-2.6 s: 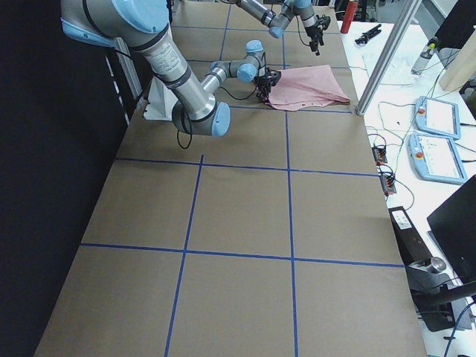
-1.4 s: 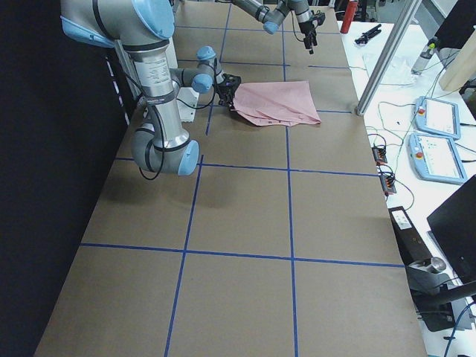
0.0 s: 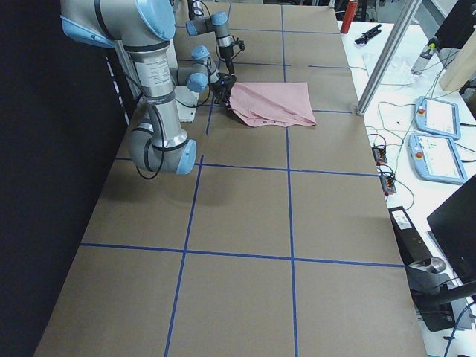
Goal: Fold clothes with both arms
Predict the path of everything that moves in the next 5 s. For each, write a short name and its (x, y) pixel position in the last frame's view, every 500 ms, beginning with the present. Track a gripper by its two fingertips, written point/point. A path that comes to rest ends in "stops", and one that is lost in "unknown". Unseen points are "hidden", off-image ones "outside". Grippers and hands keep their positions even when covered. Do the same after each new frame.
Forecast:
pink cloth: (272, 104) (272, 104) (272, 104) (271, 104) (265, 103) (257, 104) (248, 106) (251, 106) stops
robot's left gripper: (232, 78)/(233, 81) (226, 82)/(227, 86) (224, 85)/(224, 87) (223, 85)/(223, 86) (217, 67)/(217, 67) (211, 53)/(211, 53) (228, 62)/(228, 62) (252, 68)/(252, 69) (280, 66)/(279, 70) (284, 57)/(281, 65) (291, 24)/(284, 33)
robot's right gripper: (230, 107)/(229, 107) (230, 107)/(230, 108) (230, 107)/(230, 108) (230, 108)/(230, 108) (225, 93)/(224, 94) (217, 88)/(216, 88) (233, 93)/(233, 94) (261, 102)/(261, 102) (290, 106)/(288, 114) (298, 104)/(297, 116) (301, 120)/(304, 134)

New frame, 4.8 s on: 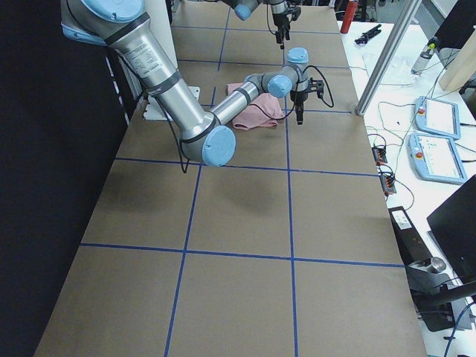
robot's left gripper: (288, 42)/(282, 50) outside/(290, 4) outside outside outside outside outside outside outside stops
robot's right gripper: (299, 111)/(300, 124) (307, 144)/(315, 160) (290, 207)/(298, 228) (264, 230)/(266, 256) (256, 235)/(255, 262) (254, 241)/(254, 268) (256, 242)/(257, 269) (256, 243)/(257, 270) stops

